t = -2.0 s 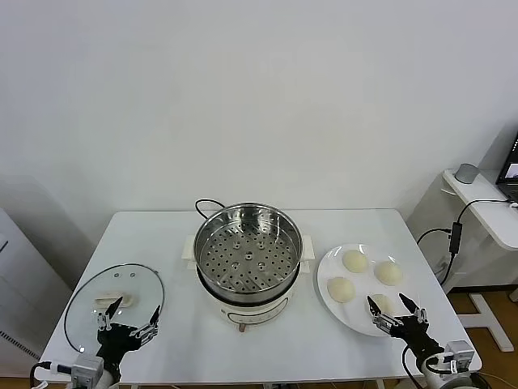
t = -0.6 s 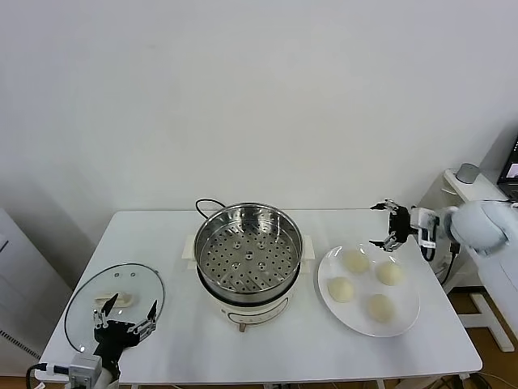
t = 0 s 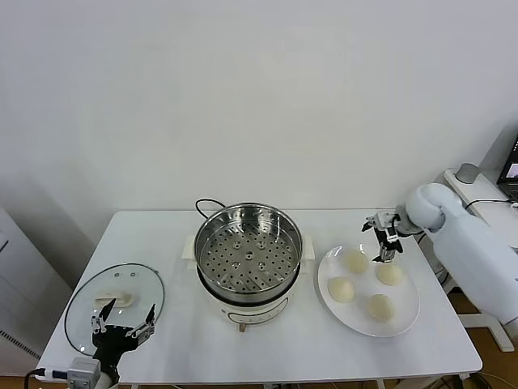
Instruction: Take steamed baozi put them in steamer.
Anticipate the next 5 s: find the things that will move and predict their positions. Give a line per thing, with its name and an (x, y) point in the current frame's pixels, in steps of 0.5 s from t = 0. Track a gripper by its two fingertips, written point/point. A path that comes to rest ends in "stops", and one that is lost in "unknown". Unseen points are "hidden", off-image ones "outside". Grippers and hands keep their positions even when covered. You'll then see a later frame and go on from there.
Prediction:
white baozi: (355, 261) (355, 261) (354, 260) (354, 259) (350, 239) (303, 190) (260, 197) (254, 209) (248, 221) (244, 230) (244, 230)
robot's right gripper: (365, 237)/(373, 264) (359, 247)/(367, 273) (357, 248)/(364, 274) (356, 252)/(361, 270) (346, 225)/(349, 239) (293, 185)/(298, 198) (253, 198)/(266, 208) (242, 217)/(257, 222) (237, 226)/(251, 231) (233, 226)/(259, 234) (240, 202)/(268, 215)

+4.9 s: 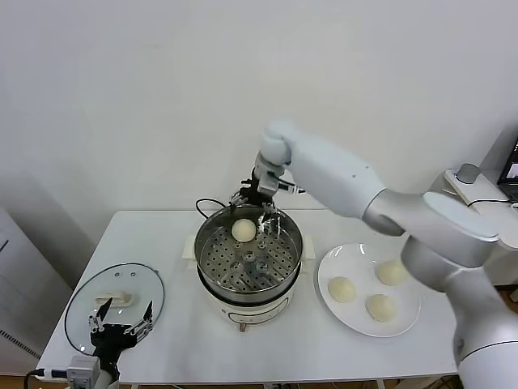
white baozi: (341, 289) (341, 289) (341, 289) (341, 289) (341, 289) (341, 289) (341, 289) (343, 286) (341, 265) (318, 223) (260, 225)
robot's right gripper: (236, 211)/(264, 222) (298, 175)/(316, 202) (354, 219)/(363, 249) (357, 252)/(365, 283) (349, 269)/(356, 299) (342, 276)/(348, 305) (340, 276)/(345, 305) (343, 280)/(346, 300) (346, 256)/(349, 274) (314, 215)/(317, 233) (259, 223)/(260, 240)

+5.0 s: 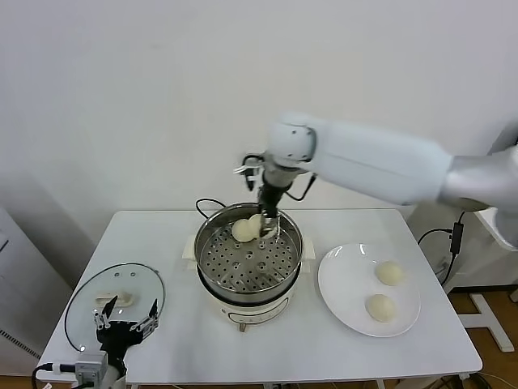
white baozi: (260, 225) (227, 244) (219, 254) stops
white baozi: (380, 307) (380, 307) (380, 307) (380, 307) (380, 307) (380, 307) (380, 307) (380, 307) (380, 307) (380, 307) (379, 297)
robot's left gripper: (117, 300)/(154, 302) (121, 298)/(158, 300) (123, 298)/(160, 300) (124, 299)/(161, 300) (125, 297)/(162, 298) (124, 301)/(162, 303) (124, 308)/(162, 310) (126, 312)/(163, 313) stops
robot's right gripper: (259, 223)/(260, 240) (228, 241)/(229, 258) (221, 248)/(221, 266) (230, 232)/(232, 261) (313, 202)/(316, 230) (378, 235)/(391, 267) (381, 280)/(396, 311) (381, 287)/(393, 317) (378, 291)/(388, 321) (377, 294)/(387, 324) (382, 296)/(387, 312)

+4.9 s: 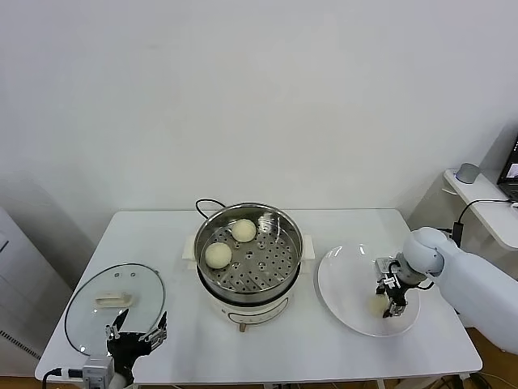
white baozi: (380, 305) (376, 264) (324, 213) (276, 223) (254, 260) (250, 271) (248, 276) (246, 280) stops
robot's left gripper: (128, 313)/(164, 314) (126, 308)/(162, 309) (117, 301)/(154, 303) (115, 298)/(153, 299) (116, 298)/(153, 298) (116, 297)/(154, 298) (117, 298)/(155, 298) (122, 297)/(158, 298) (126, 299)/(162, 299) (127, 307)/(163, 307) (126, 311)/(162, 311)
robot's right gripper: (380, 298)/(386, 316) (372, 254)/(377, 270) (322, 201)/(327, 218) (265, 221)/(283, 233) (244, 265)/(265, 266) (239, 287)/(260, 285) (232, 282)/(265, 281) (266, 220)/(294, 240) (362, 196)/(374, 225) (387, 232)/(397, 259) (387, 253)/(396, 280)

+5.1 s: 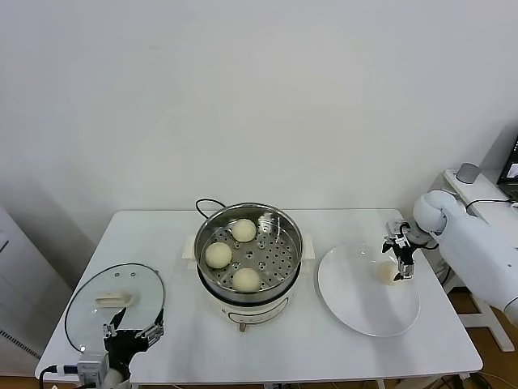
white baozi: (388, 273) (388, 273) (388, 273) (376, 254) (363, 234) (313, 217) (277, 225) (272, 239) (275, 245) stops
robot's left gripper: (126, 312)/(161, 311) (127, 312)/(162, 312) (126, 312)/(161, 312) (127, 312)/(162, 312) (122, 306)/(158, 307) (115, 300)/(152, 301) (113, 298)/(150, 298) (116, 297)/(152, 298) (116, 299)/(152, 299) (110, 296)/(148, 295) (114, 287)/(151, 284)
robot's right gripper: (387, 254)/(396, 281) (387, 260)/(396, 286) (386, 261)/(394, 287) (387, 265)/(391, 280) (369, 232)/(372, 248) (313, 211)/(315, 226) (277, 221)/(279, 236) (275, 236)/(277, 251) (277, 238)/(280, 257) (278, 217)/(280, 245) (269, 171)/(259, 199)

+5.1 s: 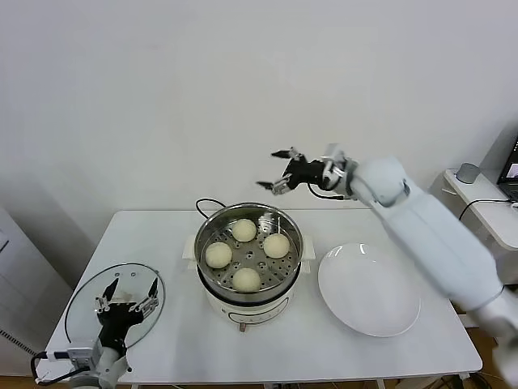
robot's left gripper: (118, 283)/(154, 282) (114, 277)/(151, 278) (75, 265)/(107, 279) (90, 281)/(99, 301) (99, 290)/(106, 311) (95, 288)/(103, 308) (95, 284)/(103, 304) (97, 277)/(105, 297) (97, 270)/(105, 290) (101, 270)/(108, 287) (106, 276)/(108, 281)
robot's right gripper: (276, 155)/(260, 181) (357, 170)/(329, 174) (388, 231)/(361, 226) (395, 247)/(368, 240) (392, 252)/(365, 245) (389, 254)/(362, 247) (386, 255)/(359, 248) (386, 257)/(359, 250) stops

